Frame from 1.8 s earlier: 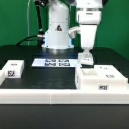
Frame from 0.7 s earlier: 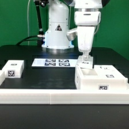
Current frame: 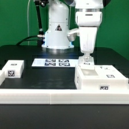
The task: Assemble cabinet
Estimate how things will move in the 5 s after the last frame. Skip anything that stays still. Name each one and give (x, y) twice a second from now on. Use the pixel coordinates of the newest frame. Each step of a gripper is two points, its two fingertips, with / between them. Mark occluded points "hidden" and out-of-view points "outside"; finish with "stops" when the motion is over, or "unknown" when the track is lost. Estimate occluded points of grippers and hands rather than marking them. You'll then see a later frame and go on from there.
white cabinet door: (86, 62) (86, 63) (87, 63) (87, 64) (87, 65) (88, 68) (91, 72) stops
gripper: (87, 60)/(87, 59) (86, 60)/(86, 60) (86, 60)/(86, 60) (86, 62)/(86, 61) (86, 63)/(86, 62) (86, 65)/(86, 65) (90, 70)/(89, 70) (91, 71)/(89, 69) (92, 74)/(87, 67) (90, 65)/(86, 59) (88, 58)/(86, 55)

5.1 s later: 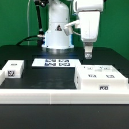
gripper: (88, 58)/(86, 55) (80, 59)/(90, 56) (76, 61)/(95, 58) (80, 61)/(103, 58) (78, 62)/(102, 61) (80, 67)/(104, 66) (79, 71)/(102, 70) (79, 74)/(103, 74) (81, 77)/(104, 76) (81, 77)/(104, 76) (78, 78)/(102, 77)

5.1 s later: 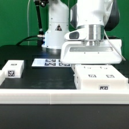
white cabinet door: (91, 73) (91, 73) (91, 73) (91, 73) (91, 73) (90, 72) (89, 71) (91, 67) (91, 67) (91, 66) (92, 65)
white cabinet body: (100, 78) (100, 78) (100, 78) (100, 78) (100, 78) (100, 77) (99, 76) (100, 72) (100, 72) (100, 70) (100, 68)
gripper: (79, 78)/(102, 78) (79, 78)/(103, 78) (80, 78)/(104, 78) (80, 79)/(104, 78) (83, 79)/(100, 78) (90, 79)/(93, 78) (91, 78)/(91, 78) (93, 67)/(93, 67) (93, 66)/(93, 66) (93, 60)/(93, 60) (94, 57)/(94, 57)

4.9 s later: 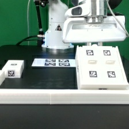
white cabinet door: (92, 65) (92, 64) (91, 64) (91, 64) (92, 64) (91, 63) (91, 63) (91, 63) (95, 73) stops
white cabinet body: (100, 69) (100, 68) (100, 67) (100, 67) (100, 66) (99, 65) (100, 64) (100, 65) (103, 69) stops
gripper: (94, 57)/(94, 57) (93, 54)/(93, 54) (94, 49)/(95, 49) (94, 49)/(94, 49) (95, 47)/(95, 47) (95, 45)/(95, 45) (97, 42)/(97, 42) (96, 43)/(96, 43) (97, 40)/(98, 40) (95, 40)/(100, 40) (86, 41)/(109, 39)

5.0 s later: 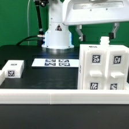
white cabinet top block: (13, 69) (13, 69) (13, 69) (13, 69) (13, 69) (13, 69) (13, 69) (13, 69) (15, 65) (18, 58) (21, 51)
gripper: (86, 41)/(109, 39) (77, 44)/(102, 42) (67, 48)/(91, 47) (56, 48)/(80, 47) (26, 53)/(49, 52) (4, 57)/(27, 58) (0, 61)/(23, 61) (2, 65)/(24, 66) (4, 67)/(23, 67) (5, 67)/(21, 67) (12, 51)/(28, 50)

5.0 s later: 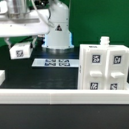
white cabinet top block: (21, 51) (30, 42) (48, 37) (70, 34) (91, 27) (101, 25) (102, 28) (105, 30) (107, 33) (107, 35) (107, 35)
gripper: (12, 51)/(28, 50) (19, 41)/(36, 40) (39, 35)/(57, 33) (59, 32)/(77, 31) (81, 24)/(99, 22) (87, 24)/(106, 23) (90, 28)/(110, 26) (90, 29)/(111, 27) (92, 31)/(113, 30) (92, 36)/(113, 34) (92, 36)/(113, 34)

